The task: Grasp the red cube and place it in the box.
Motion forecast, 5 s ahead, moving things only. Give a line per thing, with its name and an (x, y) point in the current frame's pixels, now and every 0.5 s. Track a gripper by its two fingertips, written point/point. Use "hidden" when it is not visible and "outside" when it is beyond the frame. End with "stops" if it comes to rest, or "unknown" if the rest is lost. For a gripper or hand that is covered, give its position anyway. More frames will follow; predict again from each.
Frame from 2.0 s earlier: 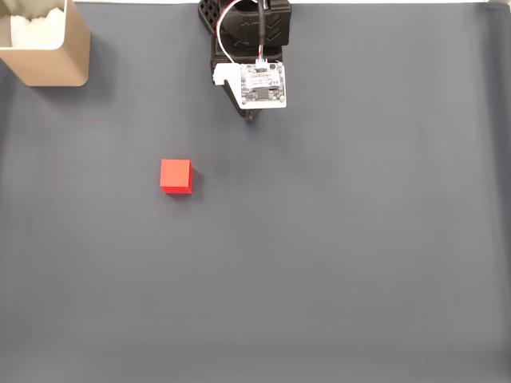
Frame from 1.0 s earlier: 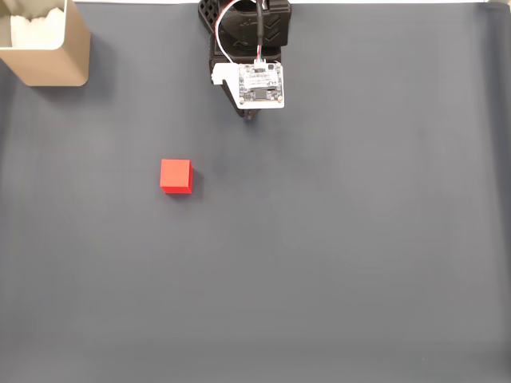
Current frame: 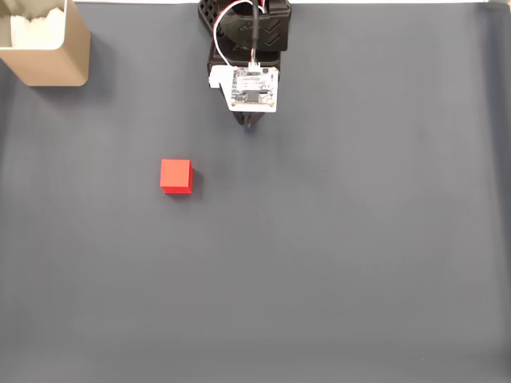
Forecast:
gripper: (253, 126)/(253, 126) (260, 135)/(260, 135) (269, 139)/(269, 139) (241, 144)/(241, 144) (185, 139)/(185, 138) (149, 136)/(149, 136) (130, 149)/(142, 132) (127, 161)/(150, 126) (136, 161)/(160, 118) (145, 163)/(172, 117) (146, 178)/(174, 131)

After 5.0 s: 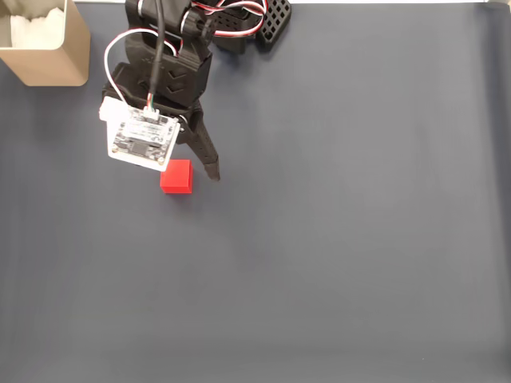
gripper: (146, 178)/(174, 131) (154, 177)/(180, 130) (154, 183)/(180, 136) (154, 189)/(179, 141) (160, 183)/(185, 135) (161, 183)/(185, 134) (164, 185)/(187, 136) (167, 188)/(184, 149) (168, 190)/(179, 166) (169, 188)/(176, 170) (169, 183)/(177, 167)

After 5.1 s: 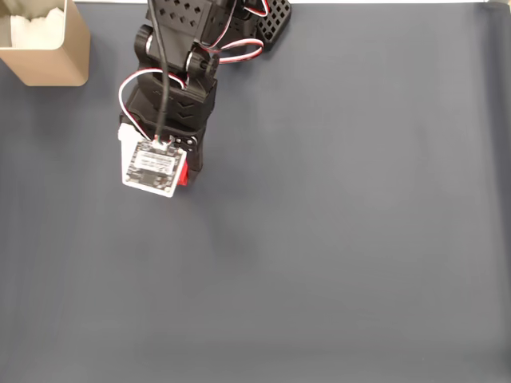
red cube: (173, 169) (142, 146) (92, 113) (51, 78) (41, 50) (30, 23) (21, 2) (15, 2) (14, 2) (42, 36) (48, 42)
gripper: (167, 182)/(176, 165) (133, 164)/(148, 149) (61, 134)/(84, 124) outside/(28, 95) outside outside outside outside outside outside/(35, 38) outside/(58, 37)

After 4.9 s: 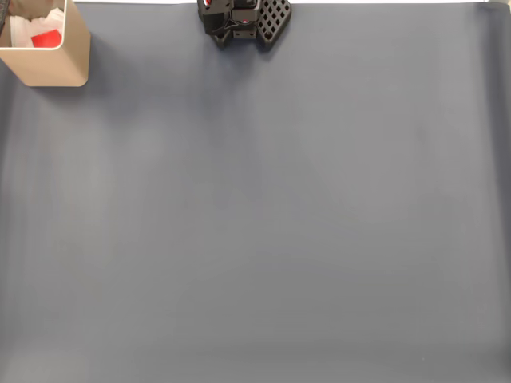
gripper: outside/(58, 37) outside/(58, 37) outside outside (56, 150)/(56, 150) (177, 174)/(177, 174) (238, 164)/(238, 164) (259, 140)/(259, 140) (257, 144)/(257, 144) (265, 134)/(265, 134) (262, 118)/(262, 118)

